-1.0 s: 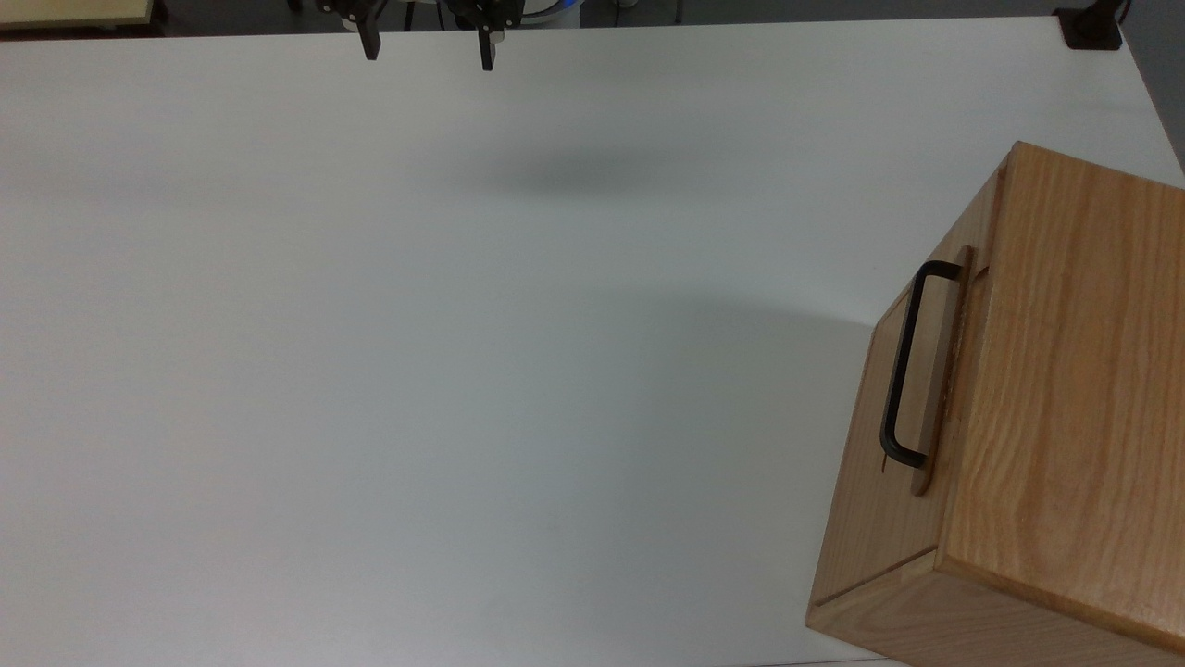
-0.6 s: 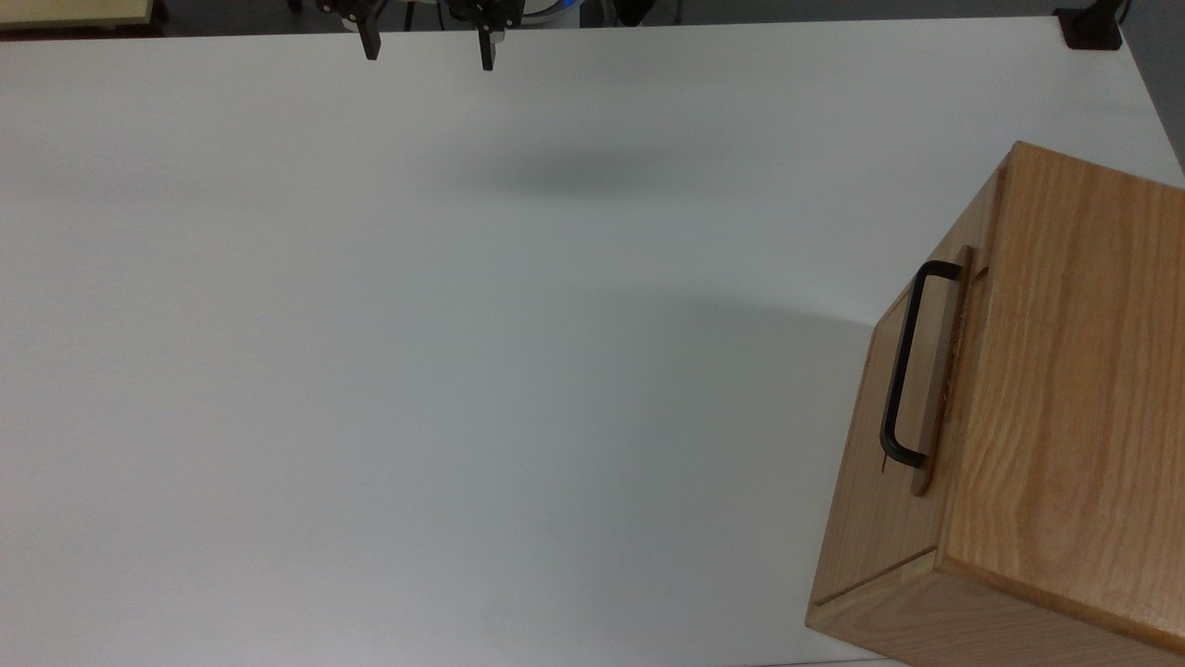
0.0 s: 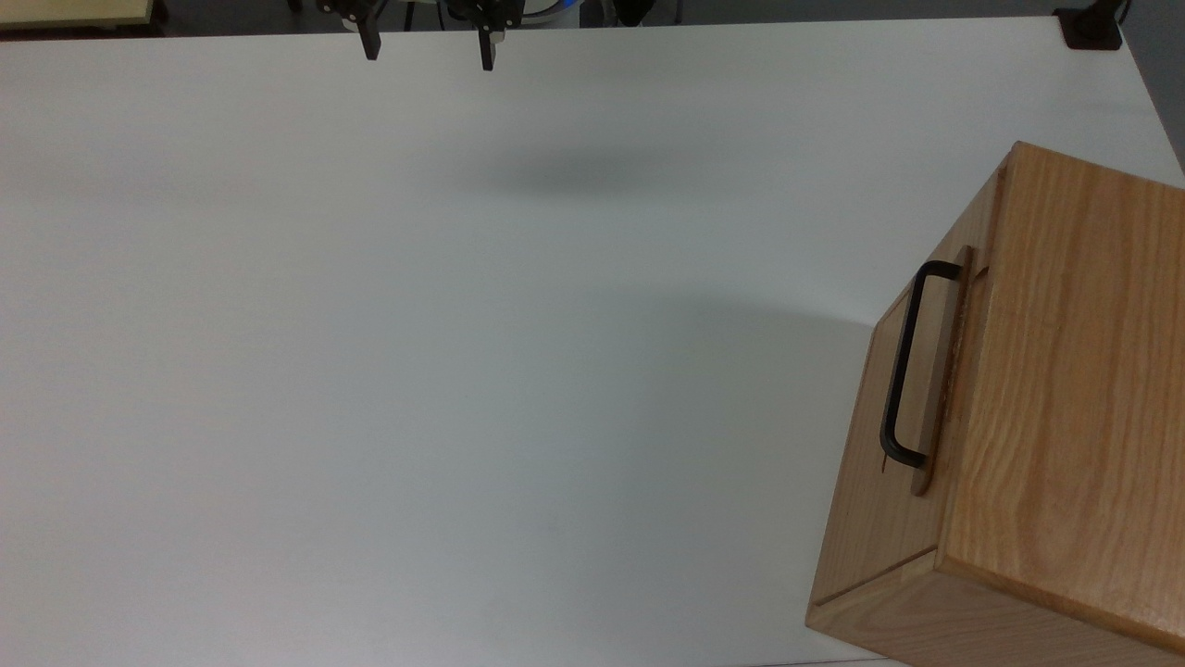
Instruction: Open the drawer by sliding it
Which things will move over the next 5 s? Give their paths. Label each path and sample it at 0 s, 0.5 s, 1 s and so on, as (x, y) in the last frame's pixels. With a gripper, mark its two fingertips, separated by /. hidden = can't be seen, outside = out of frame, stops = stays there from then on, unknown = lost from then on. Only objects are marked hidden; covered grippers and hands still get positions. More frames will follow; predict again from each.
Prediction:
wooden drawer with black handle: (1070, 408) (1070, 408) (1070, 408) (1070, 408) (1070, 408) (1070, 408) (1070, 408) (1070, 408) (1069, 408) (1049, 408) (996, 396)
gripper: (381, 55)/(486, 65) (379, 64)/(486, 63) (511, 163)/(618, 157) (707, 268)/(817, 270) (800, 323)/(890, 325) (810, 331)/(885, 333) (847, 331)/(921, 331) (893, 349)/(916, 348) (900, 354)/(920, 354) (879, 358)/(899, 357) (822, 344)/(841, 343)

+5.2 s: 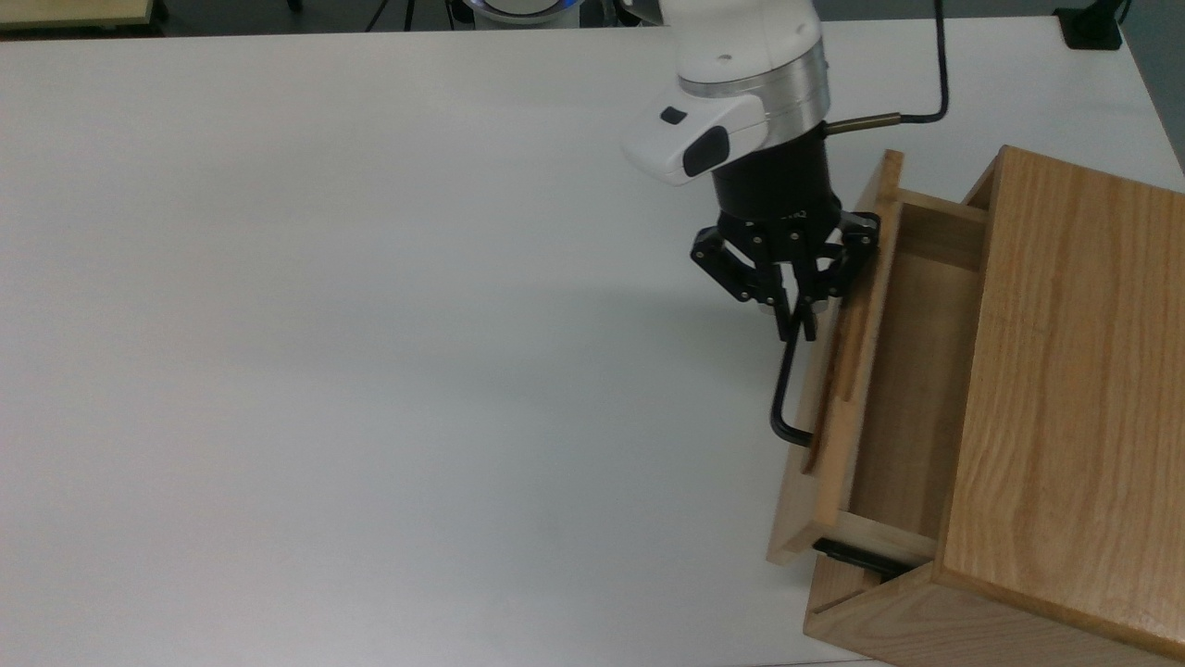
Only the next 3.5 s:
wooden drawer with black handle: (976, 391) (905, 372) (851, 360) (813, 354) (799, 350) stops
gripper: (793, 336)/(811, 335) (715, 316)/(733, 315) (652, 307)/(669, 306) (602, 307)/(619, 305) (540, 298)/(627, 287) (460, 182)/(569, 181) (317, 61)/(425, 76) outside/(371, 4)

